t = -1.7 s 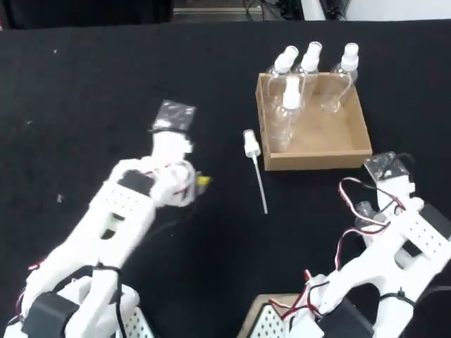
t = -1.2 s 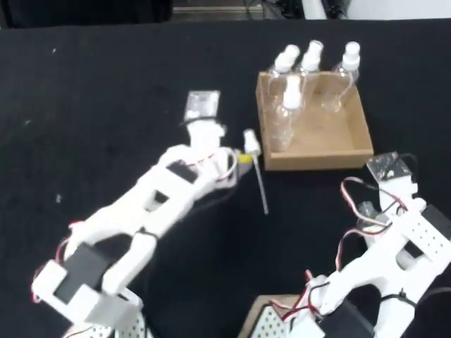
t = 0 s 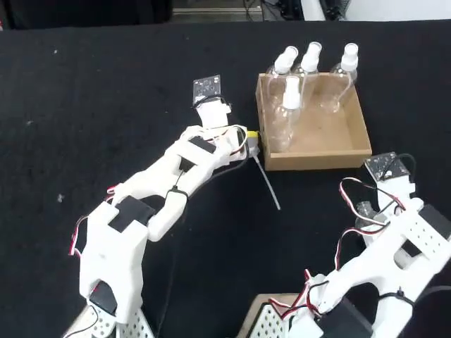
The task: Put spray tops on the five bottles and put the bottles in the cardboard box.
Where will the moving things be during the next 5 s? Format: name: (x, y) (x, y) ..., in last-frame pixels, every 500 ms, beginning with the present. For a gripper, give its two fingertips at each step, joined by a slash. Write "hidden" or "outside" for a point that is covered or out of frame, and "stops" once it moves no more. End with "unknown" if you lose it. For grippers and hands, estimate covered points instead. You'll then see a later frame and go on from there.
white spray top with tube: (256, 161) (245, 171) (234, 180) (228, 184) (219, 184) (181, 171) (131, 132) (95, 96) (132, 77) (197, 57) (218, 44)
clear plastic bottle: (373, 233) (373, 233) (373, 233) (373, 233) (374, 233) hidden (231, 146) (222, 140) (216, 136) stops
left gripper: (234, 144)/(258, 134) (228, 150)/(252, 146) (222, 155)/(246, 157) (218, 158)/(242, 162) (215, 161)/(233, 164) (181, 146)/(202, 147) (122, 107)/(149, 107) (81, 71)/(110, 67) (112, 51)/(150, 50) (183, 29)/(219, 36) (209, 13)/(242, 24)
right gripper: (362, 241)/(390, 231) (362, 241)/(390, 231) (362, 241)/(390, 231) (362, 241)/(390, 231) (363, 240)/(391, 231) (345, 219)/(376, 213) (260, 175)/(297, 161) (201, 146)/(240, 127) (194, 143)/(234, 125) stops

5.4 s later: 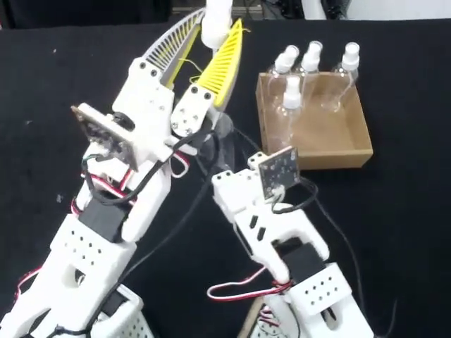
white spray top with tube: (216, 38) (203, 54) (226, 79) (223, 93) (223, 93) (214, 111) (223, 107) (304, 95) (405, 83) hidden hidden
clear plastic bottle: (216, 139) (216, 139) (216, 139) (214, 140) (214, 140) (216, 139) (224, 138) (295, 130) (415, 123) (444, 139) (440, 160)
left gripper: (206, 7)/(240, 19) (195, 23)/(224, 32) (225, 55)/(250, 66) (221, 73)/(245, 84) (221, 73)/(245, 84) (202, 75)/(239, 80) (163, 69)/(227, 80) (111, 93)/(172, 91) (105, 136)/(155, 129) (110, 148)/(158, 141) (113, 159)/(159, 151)
right gripper: (194, 145)/(233, 127) (194, 146)/(233, 128) (194, 146)/(233, 128) (193, 146)/(232, 130) (193, 146)/(232, 130) (194, 146)/(233, 127) (202, 143)/(242, 126) (270, 127)/(314, 124) (394, 112)/(427, 131) (431, 128)/(450, 153) (428, 150)/(450, 174)

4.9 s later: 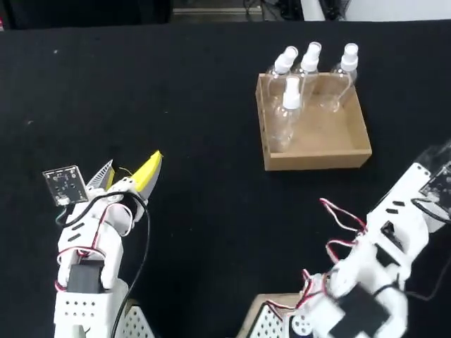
clear plastic bottle: (440, 159) (438, 163) (444, 173) (429, 182) stops
right gripper: (428, 149)/(450, 173) (427, 151)/(450, 176) (436, 161)/(450, 186) (417, 168)/(442, 195) (416, 166)/(448, 202) (419, 166)/(450, 202) (425, 163)/(450, 202) (427, 166)/(450, 206) (428, 169)/(450, 208) (425, 171)/(450, 207) (416, 174)/(450, 208)

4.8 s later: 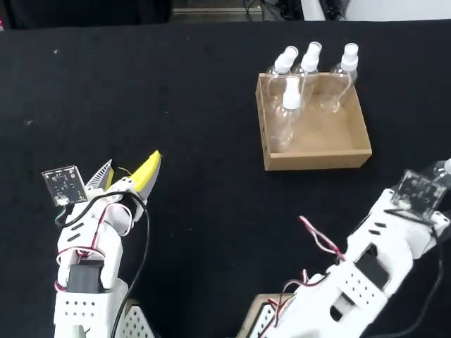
white spray top with tube: (447, 170) hidden hidden hidden hidden hidden hidden hidden hidden (419, 110) (369, 93)
clear plastic bottle: (428, 184) hidden hidden hidden hidden hidden hidden hidden hidden (400, 129) (354, 112)
right gripper: (419, 173)/(450, 208) (412, 176)/(450, 208) (409, 176)/(448, 208) (409, 173)/(447, 205) (409, 173)/(445, 203) (411, 173)/(441, 201) (414, 174)/(437, 198) (417, 174)/(439, 197) (420, 154)/(445, 179) (386, 112)/(416, 136) (339, 95)/(371, 115)

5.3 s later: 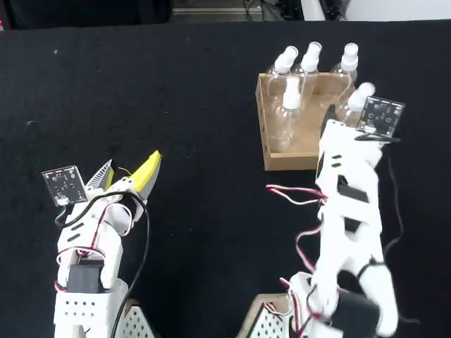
white spray top with tube: (357, 104) (356, 108) (356, 112) (356, 115) (359, 119) stops
clear plastic bottle: (345, 122) (345, 125) (344, 128) (345, 131) (350, 133) stops
left gripper: (111, 159)/(158, 151) (111, 159)/(158, 151) (111, 159)/(158, 151) (111, 159)/(158, 151) (111, 159)/(158, 151) (111, 159)/(158, 151) (111, 159)/(158, 151) (113, 166)/(159, 157) (114, 169)/(162, 164) (108, 170)/(156, 164) (90, 205)/(136, 201)
right gripper: (332, 104)/(362, 123) (332, 108)/(361, 126) (331, 112)/(361, 129) (332, 116)/(361, 132) (334, 121)/(368, 135) (336, 128)/(372, 140) (334, 137)/(373, 146) (329, 160)/(369, 169) (319, 203)/(357, 210) (317, 224)/(344, 229) (320, 226)/(339, 231)

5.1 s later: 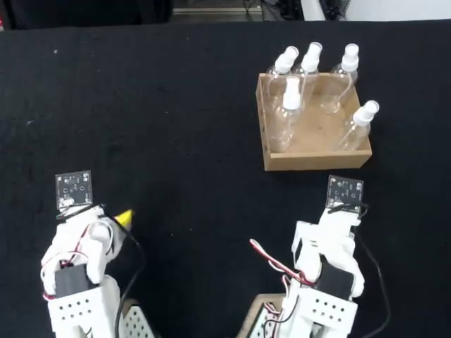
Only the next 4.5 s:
left gripper: (86, 213)/(132, 210) (83, 225)/(100, 225) (82, 225)/(97, 225) (101, 225)/(115, 226) (106, 225)/(120, 226) stops

